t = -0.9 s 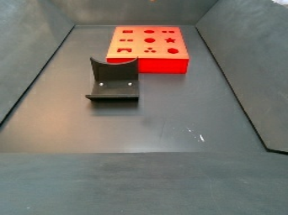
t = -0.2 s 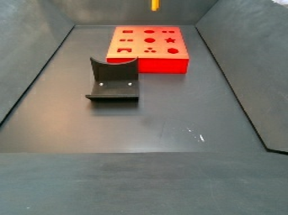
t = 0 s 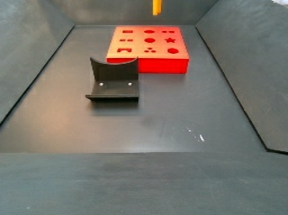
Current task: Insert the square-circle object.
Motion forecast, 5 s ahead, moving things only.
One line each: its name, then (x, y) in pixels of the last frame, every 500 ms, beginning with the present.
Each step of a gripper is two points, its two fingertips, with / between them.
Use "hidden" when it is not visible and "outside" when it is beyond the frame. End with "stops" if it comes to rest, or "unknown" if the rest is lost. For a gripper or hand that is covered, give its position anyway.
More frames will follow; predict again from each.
yellow two-pronged square-circle peg: (157, 7) (161, 10) (166, 11) (168, 11) (169, 11) (169, 11) (171, 12) (170, 11) (169, 11) (170, 13) (171, 14)

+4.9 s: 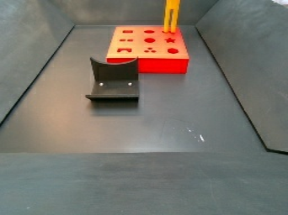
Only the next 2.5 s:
robot gripper: outside outside outside (172, 1)/(171, 0) (172, 6)/(170, 4) (171, 11)/(169, 9)

